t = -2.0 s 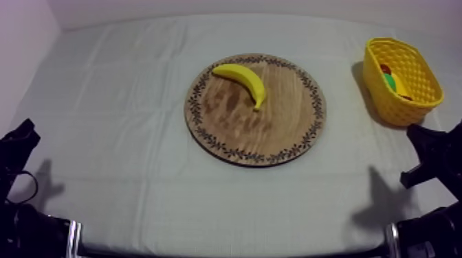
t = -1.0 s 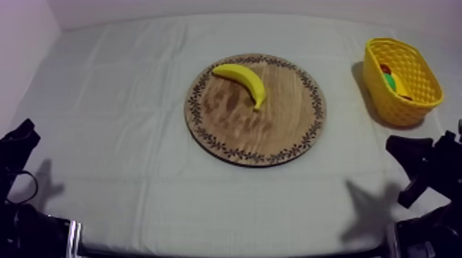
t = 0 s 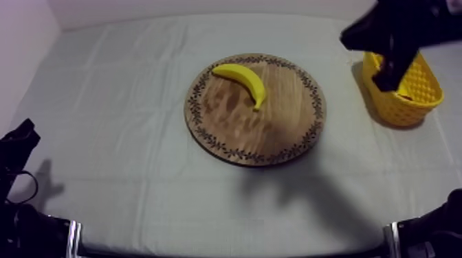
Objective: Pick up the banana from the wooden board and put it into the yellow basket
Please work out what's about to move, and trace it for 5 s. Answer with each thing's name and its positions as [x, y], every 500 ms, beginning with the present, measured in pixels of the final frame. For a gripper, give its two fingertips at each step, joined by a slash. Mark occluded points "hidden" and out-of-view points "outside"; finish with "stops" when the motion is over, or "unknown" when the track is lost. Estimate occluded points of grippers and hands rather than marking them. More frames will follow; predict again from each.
yellow banana: [244, 79] [244, 79] [244, 79] [244, 79] [244, 79] [244, 79] [244, 79] [246, 81] [248, 67] [250, 41] [284, 17]
robot's right gripper: [347, 38]/[347, 38] [260, 10]/[260, 9] [242, 24]/[243, 24] [241, 32]/[260, 11] [234, 42]/[262, 9] [237, 75]/[261, 43] [232, 91]/[255, 61] [240, 85]/[250, 71] [239, 78]/[247, 66] [241, 43]/[251, 31] [269, 17]/[281, 6]

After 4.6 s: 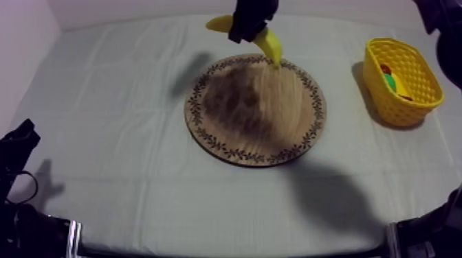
yellow banana: [250, 35] [296, 10] [351, 7] [405, 8] [416, 20] [415, 50] [408, 71] [403, 81] stops
robot's right gripper: [245, 35]/[255, 22] [282, 9]/outside [346, 0]/outside [399, 4]/[412, 1] [414, 18]/[426, 15] [412, 43]/[424, 40] [401, 68]/[414, 65] [389, 72]/[421, 64] [398, 60]/[429, 54] [423, 42]/[438, 41] [433, 60]/[436, 60]

